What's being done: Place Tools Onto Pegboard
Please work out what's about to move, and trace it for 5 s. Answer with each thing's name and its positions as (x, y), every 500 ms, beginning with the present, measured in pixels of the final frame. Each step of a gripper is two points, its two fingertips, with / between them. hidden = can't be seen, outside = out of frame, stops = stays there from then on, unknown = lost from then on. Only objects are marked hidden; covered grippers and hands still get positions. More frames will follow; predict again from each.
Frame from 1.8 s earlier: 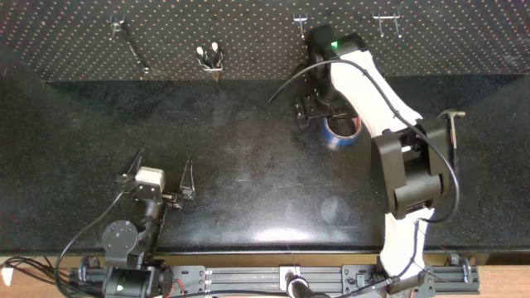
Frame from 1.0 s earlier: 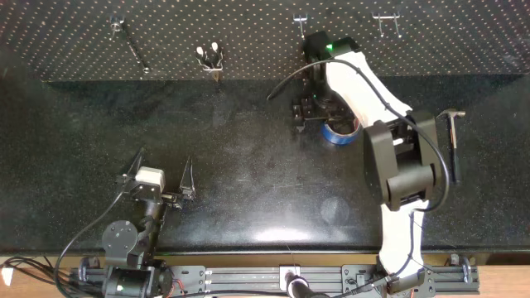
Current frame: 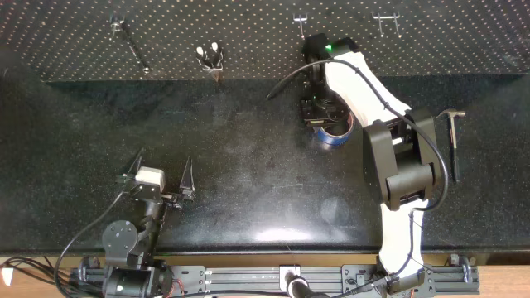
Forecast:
blue tape roll: (334, 127) hidden (320, 74) (313, 56) (305, 48) (297, 36) (293, 30) (291, 22) stops
robot's right gripper: (314, 128)/(315, 128) (322, 103)/(324, 104) (294, 66)/(296, 66) (288, 55)/(289, 55) (277, 38)/(279, 38) (269, 25)/(270, 26) (270, 18)/(271, 19) (268, 7)/(269, 8) (267, 6)/(268, 6) (267, 6)/(269, 7) (264, 9)/(271, 13)

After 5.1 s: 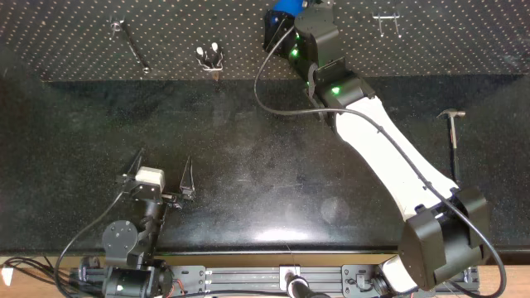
blue tape roll: (291, 21) (293, 24) (295, 28) (298, 33) (299, 36) (299, 41) (301, 50) (301, 50) (301, 45) (300, 39) (299, 36)
robot's right gripper: (263, 10)/(271, 14) (259, 11)/(274, 19) (259, 15)/(274, 23) (261, 17)/(276, 25) (265, 25)/(279, 34) (270, 24)/(284, 34) (271, 32)/(285, 43) (275, 20)/(289, 31) (272, 6)/(285, 17) (268, 12)/(282, 24) (268, 28)/(281, 40)

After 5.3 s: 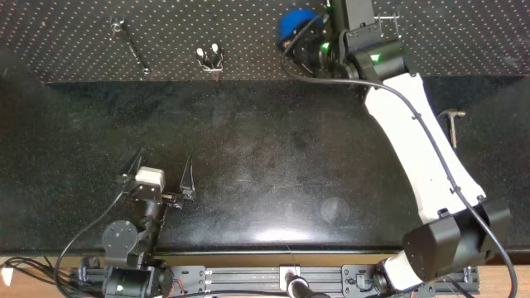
robot's right gripper: (279, 44)/(292, 58) (344, 103)/(364, 116) (436, 120)/(463, 139) (446, 155)/(489, 166) (436, 144)/(475, 151) (439, 157)/(478, 162) (440, 156)/(479, 157) (433, 148)/(470, 151) (434, 147)/(471, 151) (441, 150)/(465, 152) (451, 153)/(453, 153)

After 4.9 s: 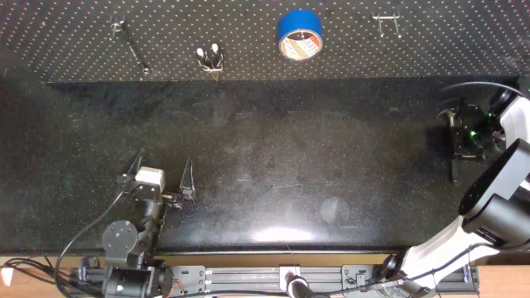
claw hammer: (452, 142) (452, 142) (451, 131) (447, 110) (435, 89) (420, 69) (404, 49) (393, 40) (388, 39) stops
robot's right gripper: (449, 153)/(455, 153) (451, 153)/(452, 153) (443, 141)/(445, 141) (441, 124)/(442, 124) (433, 102)/(434, 102) (401, 83)/(403, 83) (389, 64)/(391, 64) (381, 59)/(383, 59) (376, 58)/(378, 58) stops

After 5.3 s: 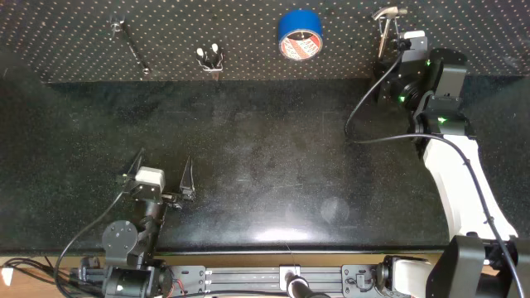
robot's right gripper: (374, 60)/(376, 60) (373, 62)/(375, 62) (356, 67)/(390, 63) (393, 109)/(434, 113) (388, 137)/(427, 140) (371, 169)/(405, 176) (373, 164)/(408, 170) (378, 156)/(418, 157) (374, 151)/(418, 147) stops

